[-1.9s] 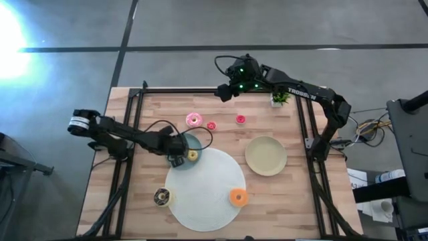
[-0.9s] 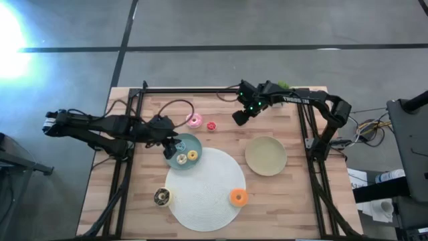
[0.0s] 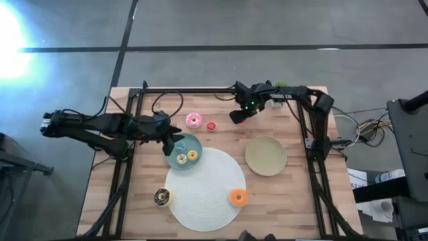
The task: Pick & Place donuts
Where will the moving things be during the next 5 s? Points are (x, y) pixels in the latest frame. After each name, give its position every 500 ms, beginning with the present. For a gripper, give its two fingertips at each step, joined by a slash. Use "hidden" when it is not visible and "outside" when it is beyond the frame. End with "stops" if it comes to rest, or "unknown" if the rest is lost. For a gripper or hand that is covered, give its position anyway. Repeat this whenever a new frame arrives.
small magenta donut: (241, 119) (237, 121) (208, 133) hidden hidden (195, 141) stops
robot's left gripper: (181, 131)/(184, 135) (179, 132)/(181, 137) (172, 138)/(175, 143) (170, 147)/(172, 151) (168, 148)/(170, 152) (167, 148)/(169, 152) (167, 147)/(170, 151) stops
robot's right gripper: (239, 121)/(244, 119) (236, 123)/(236, 123) (209, 134)/(209, 134) (192, 141)/(192, 140) (195, 142)/(198, 139) (199, 126)/(204, 121) (211, 123)/(215, 118) (212, 126)/(216, 121) (214, 127)/(216, 125) (216, 130)/(218, 128) (209, 124)/(212, 120)

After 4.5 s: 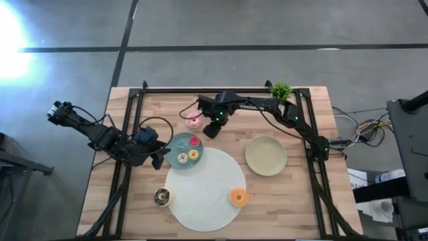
robot's left gripper: (167, 145)/(170, 149) (167, 144)/(170, 148) (170, 131)/(174, 134) (197, 120)/(200, 123) (207, 123)/(211, 127) (206, 121)/(209, 124) (205, 121)/(207, 125) (204, 125)/(205, 127) (203, 119)/(203, 119) (172, 139)/(172, 139) (170, 146)/(170, 146)
robot's right gripper: (216, 130)/(218, 128) (209, 124)/(212, 120) (216, 122)/(219, 117) (237, 120)/(241, 117) (243, 125)/(247, 123) (243, 124)/(247, 122) (243, 124)/(247, 122) (242, 123)/(246, 121) (242, 122)/(246, 120) (239, 120)/(243, 118) (237, 119)/(241, 117)

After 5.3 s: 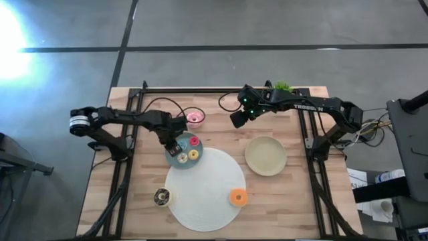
large pink donut: (195, 119) (195, 119) (195, 119) (195, 119) (195, 119) (195, 119) hidden (215, 129) (223, 135) (230, 140) (231, 140)
robot's left gripper: (171, 145)/(172, 147) (169, 143)/(172, 147) (194, 123)/(196, 129) (192, 119)/(193, 124) (194, 123)/(196, 127) (195, 125)/(195, 126) (199, 127)/(199, 127) (219, 141)/(219, 141) (229, 150)/(229, 150) (231, 146)/(231, 146) (231, 145)/(231, 145)
robot's right gripper: (237, 119)/(241, 117) (237, 119)/(241, 117) (237, 120)/(241, 118) (238, 120)/(241, 118) (238, 120)/(242, 118) (238, 120)/(242, 118) (238, 122)/(241, 120) (255, 127)/(259, 126) (247, 131)/(251, 132) (236, 136)/(241, 137) (233, 138)/(237, 138)

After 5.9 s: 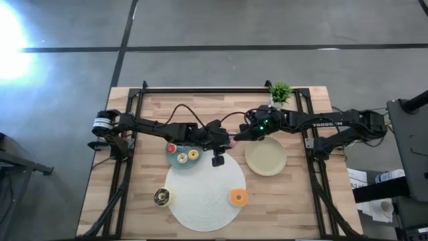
large pink donut: (231, 139) (241, 141) (250, 144) (259, 147) stops
robot's left gripper: (231, 144)/(231, 147) (221, 138)/(223, 145) (216, 139)/(218, 146) (214, 140)/(216, 147) (214, 139)/(216, 147) (213, 139)/(216, 146) (193, 151)/(193, 159) (160, 185)/(160, 193) (161, 187)/(161, 194) (162, 187)/(163, 194) (166, 190)/(166, 190)
robot's right gripper: (234, 140)/(235, 140) (248, 141)/(248, 141) (265, 146)/(265, 146) (260, 148)/(260, 148) (260, 148)/(261, 148) (268, 144)/(272, 142) (258, 137)/(262, 132) (256, 138)/(260, 133) (254, 137)/(258, 133) (254, 137)/(258, 133) (248, 144)/(251, 141)

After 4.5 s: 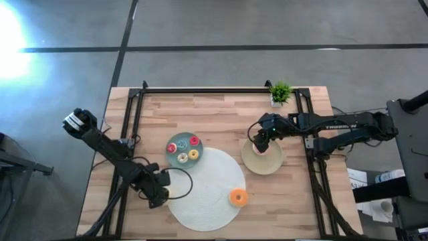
large chocolate donut: (163, 195) (166, 194) (189, 172) (206, 161) (217, 154) (219, 154) (232, 153) (256, 154) (267, 158) (273, 157) (279, 155)
robot's left gripper: (162, 187)/(163, 194) (166, 190)/(166, 190) (197, 153)/(197, 153) (213, 151)/(213, 151) (217, 148)/(217, 148) (218, 146)/(219, 148) (214, 144)/(216, 151) (207, 147)/(210, 155) stops
robot's right gripper: (254, 137)/(258, 133) (248, 144)/(251, 141) (228, 156)/(231, 154) (220, 151)/(224, 147) (220, 153)/(224, 150) (223, 154)/(224, 153) (229, 154)/(229, 154) (269, 154)/(269, 154) (270, 160)/(271, 160) (276, 162)/(279, 162) (283, 157)/(287, 156)

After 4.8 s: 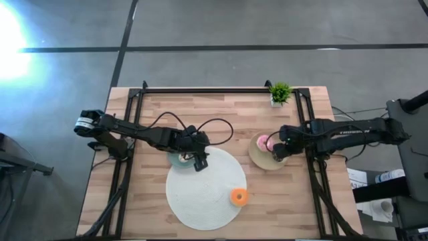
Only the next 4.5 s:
large chocolate donut: (279, 155) hidden hidden (270, 155) (270, 156) (270, 156) (270, 156) (269, 156) hidden (247, 121)
robot's left gripper: (206, 146)/(209, 153) (206, 146)/(209, 153) (206, 146)/(208, 154) (206, 146)/(209, 154) (205, 146)/(208, 154) (205, 146)/(208, 154) (205, 146)/(208, 154) (204, 146)/(207, 154) (203, 146)/(206, 154) (218, 139)/(220, 148)
robot's right gripper: (283, 156)/(286, 155) (280, 154)/(283, 152) (281, 153)/(287, 149) (285, 149)/(290, 147) (271, 154)/(276, 150) (272, 155)/(277, 151) (266, 160)/(271, 155) (263, 163)/(268, 158) (262, 157)/(262, 157) (250, 129)/(250, 129)

